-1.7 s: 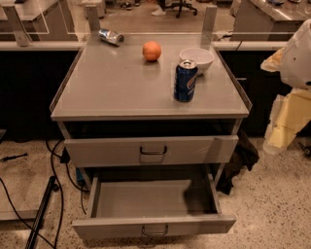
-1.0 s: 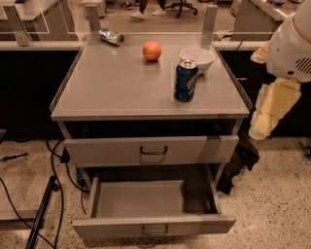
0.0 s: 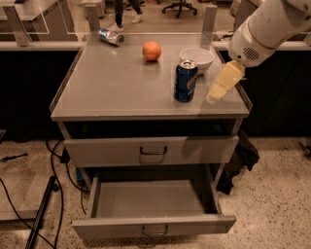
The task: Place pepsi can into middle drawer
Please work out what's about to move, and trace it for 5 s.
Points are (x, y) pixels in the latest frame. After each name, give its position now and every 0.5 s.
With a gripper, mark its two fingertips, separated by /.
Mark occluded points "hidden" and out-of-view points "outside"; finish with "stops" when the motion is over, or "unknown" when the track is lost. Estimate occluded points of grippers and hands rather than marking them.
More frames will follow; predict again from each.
robot gripper with yellow fingers: (210, 99)/(222, 54) (200, 93)/(212, 54) (197, 93)/(207, 58) (194, 94)/(203, 62) (187, 93)/(193, 63) (179, 93)/(187, 64) (172, 94)/(181, 65) (167, 93)/(178, 67) (168, 92)/(176, 70) (170, 88)/(176, 72) (171, 87)/(175, 74)

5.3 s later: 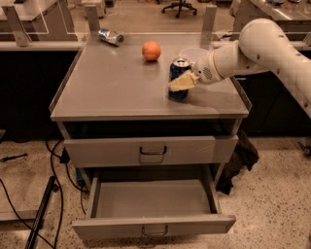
blue pepsi can: (180, 79) (188, 77) (194, 80) (198, 85) (200, 91) (198, 114) (189, 139) (189, 149) (190, 160) (187, 172) (186, 178)
robot gripper with yellow fingers: (171, 87)/(175, 74) (179, 87)/(183, 72) (184, 90)/(189, 75) (188, 95)/(192, 79) (190, 102)/(194, 84) (187, 126)/(191, 107) (179, 152)/(183, 132) (181, 162)/(183, 142) (182, 173)/(184, 153) (179, 183)/(181, 166) (178, 190)/(179, 173)

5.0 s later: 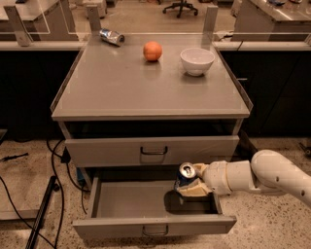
blue pepsi can: (186, 178) (186, 183) (184, 187) (179, 189) (174, 190) (170, 191) (168, 192) stops
robot gripper with yellow fingers: (178, 190)/(179, 173) (178, 194)/(179, 178) (176, 197)/(177, 183) (172, 199)/(173, 184) (168, 200)/(168, 185) (164, 200)/(165, 187) (162, 200)/(163, 187) stops

